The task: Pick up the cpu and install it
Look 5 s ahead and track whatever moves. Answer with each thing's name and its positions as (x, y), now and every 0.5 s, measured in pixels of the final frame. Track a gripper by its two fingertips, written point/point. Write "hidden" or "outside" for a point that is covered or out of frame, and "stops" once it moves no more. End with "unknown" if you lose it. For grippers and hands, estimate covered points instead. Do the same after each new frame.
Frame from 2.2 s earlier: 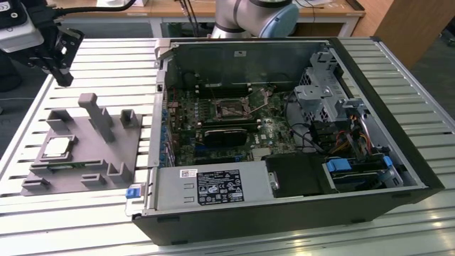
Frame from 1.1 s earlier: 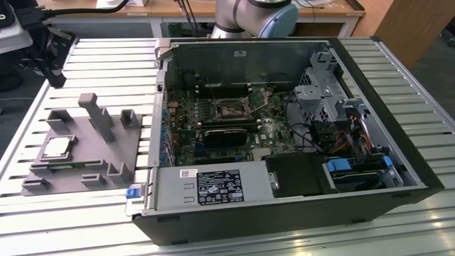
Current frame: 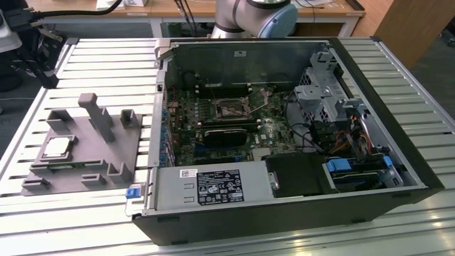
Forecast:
gripper: (57, 97)/(57, 97) (49, 98)/(48, 98) (37, 99)/(36, 99) (26, 100)/(25, 100) (19, 101)/(18, 101) (17, 102)/(17, 102) (18, 104)/(17, 104) (19, 106)/(18, 106) (21, 108)/(21, 108) (23, 111)/(22, 111) (29, 117)/(19, 117)

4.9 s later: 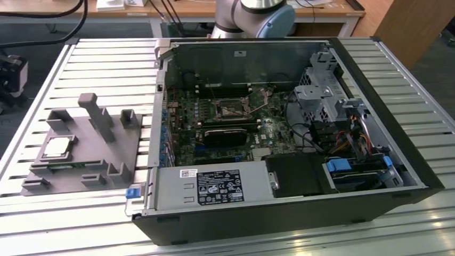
gripper: (27, 115)/(21, 116) (35, 120)/(17, 121) (40, 123)/(16, 124) (42, 125)/(18, 125) (42, 125)/(18, 126) (43, 126)/(19, 127) (44, 127)/(20, 128) (45, 128)/(22, 129) (46, 129)/(23, 130) stops

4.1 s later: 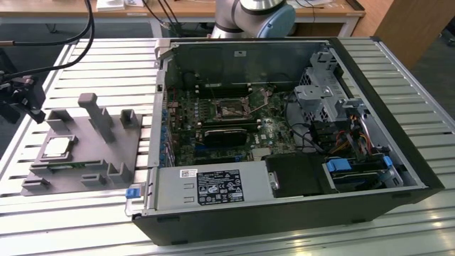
gripper: (46, 130)/(23, 130) (47, 131)/(24, 131) (48, 132)/(25, 132) (49, 133)/(26, 134) (50, 134)/(27, 135) (50, 135)/(27, 135) (51, 136)/(28, 136) (52, 136)/(29, 137) (56, 138)/(27, 139) (58, 140)/(29, 141) (59, 142)/(31, 143)

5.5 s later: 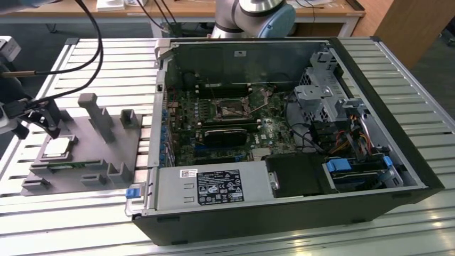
gripper: (61, 144)/(32, 145) (62, 145)/(34, 146) (63, 147)/(35, 149) (65, 149)/(38, 151) (69, 151)/(41, 152) (71, 153)/(44, 154) (72, 152)/(46, 154) (73, 153)/(47, 154) stops

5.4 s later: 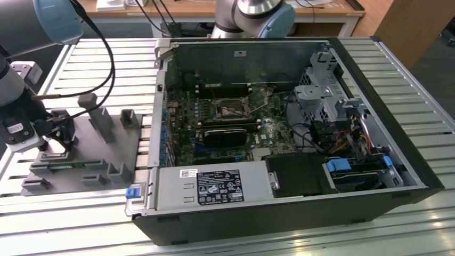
silver square CPU: (57, 146) (57, 146) (56, 146) (55, 145) (54, 143) (52, 142) (51, 141) (49, 140) stops
gripper: (73, 154)/(50, 155) (72, 154)/(50, 155) (72, 154)/(50, 155) (72, 154)/(51, 155) (70, 153)/(50, 154) (68, 151)/(48, 152) (67, 150)/(47, 151) stops

